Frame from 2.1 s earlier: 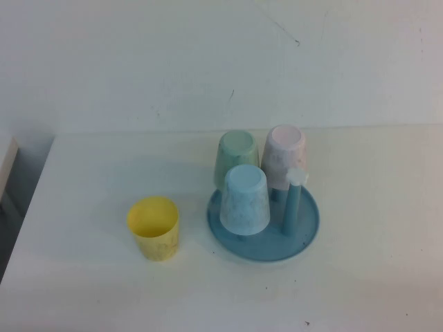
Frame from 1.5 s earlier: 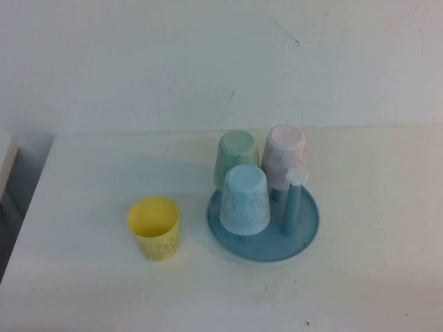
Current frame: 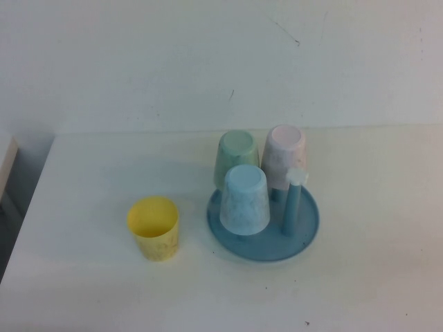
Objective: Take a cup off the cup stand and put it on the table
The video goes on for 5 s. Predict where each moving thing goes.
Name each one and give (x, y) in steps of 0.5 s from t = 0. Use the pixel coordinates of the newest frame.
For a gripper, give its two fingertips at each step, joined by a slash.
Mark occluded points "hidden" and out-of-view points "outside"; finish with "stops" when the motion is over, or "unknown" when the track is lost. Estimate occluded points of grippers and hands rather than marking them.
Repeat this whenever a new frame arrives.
pink cup: (284, 157) (284, 157) (284, 157) (284, 157) (284, 157) (284, 157) (283, 156) (296, 123) (348, 74) (396, 78) (394, 96)
blue cup stand: (263, 213) (263, 213) (263, 213) (263, 213) (263, 213) (263, 213) (263, 213) (265, 209) (269, 203) stops
light blue cup: (244, 201) (244, 201) (244, 201) (244, 201) (244, 201) (244, 201) (244, 201) (249, 198) (254, 194) stops
robot's right gripper: outside outside (365, 98)/(365, 98) (326, 118)/(328, 115) (292, 149)/(304, 120) (280, 148)/(294, 119) (277, 161)/(290, 134) (277, 133)/(288, 109) (331, 37)/(361, 10) (441, 193)/outside outside

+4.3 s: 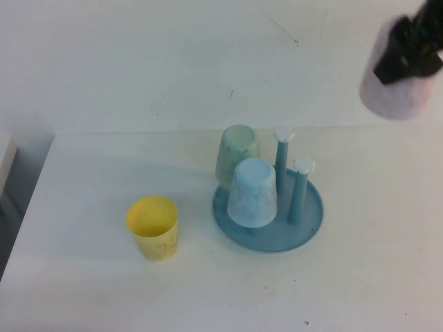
pink cup: (397, 71) (395, 89) (393, 107) (390, 126) (390, 123) (391, 124) (391, 124) (391, 124) (390, 124) (392, 122) (394, 117)
robot's left gripper: outside outside outside outside outside (20, 306)/(20, 306) (136, 278)/(138, 280) (155, 154)/(170, 176) (275, 138)/(295, 164) (349, 134)/(369, 153) (417, 136)/(430, 146)
robot's right gripper: (382, 76)/(417, 47) outside (399, 148)/(409, 176) (403, 95)/(391, 143) (404, 92)/(391, 145) (404, 93)/(391, 144) (403, 94)/(392, 142) (403, 94)/(392, 142) (403, 94)/(392, 142) (403, 94)/(392, 141) (404, 93)/(396, 130)

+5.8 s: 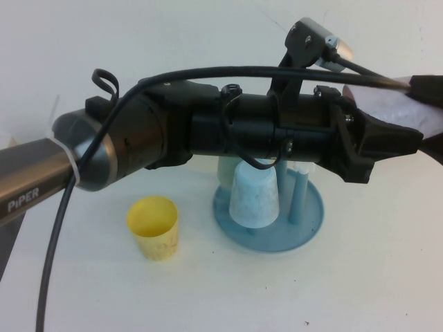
pink cup: (396, 113) (398, 110) (404, 118) (375, 140) (265, 195) (171, 240) (175, 265) (180, 270) stops
robot's left gripper: (421, 139)/(426, 143) (423, 138)/(427, 142) (430, 143)/(432, 145) (419, 165)/(421, 167) (231, 238)/(233, 240) (188, 266)/(189, 268) (189, 290)/(190, 292) (192, 297)/(195, 300) (191, 280)/(211, 301) (200, 210)/(201, 211) (154, 297)/(154, 297)
robot's right gripper: (404, 92)/(397, 127) (406, 90)/(398, 120) (404, 96)/(398, 125) outside outside (440, 103)/(441, 121) (436, 112)/(441, 127) (436, 112)/(442, 127) (436, 112)/(442, 127) (436, 113)/(440, 129) (434, 118)/(439, 132)

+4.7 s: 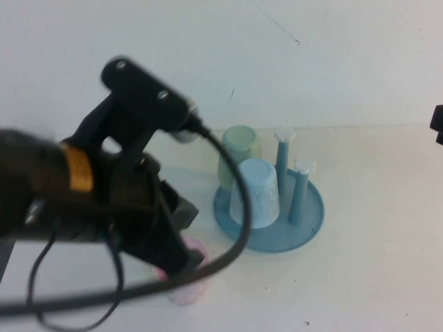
robot's left gripper: (189, 214)/(190, 214) (137, 326)/(137, 326) outside outside outside stops
robot's right gripper: (435, 117)/(440, 131) (434, 123)/(438, 132) (440, 119)/(440, 119) outside outside outside outside outside outside outside outside

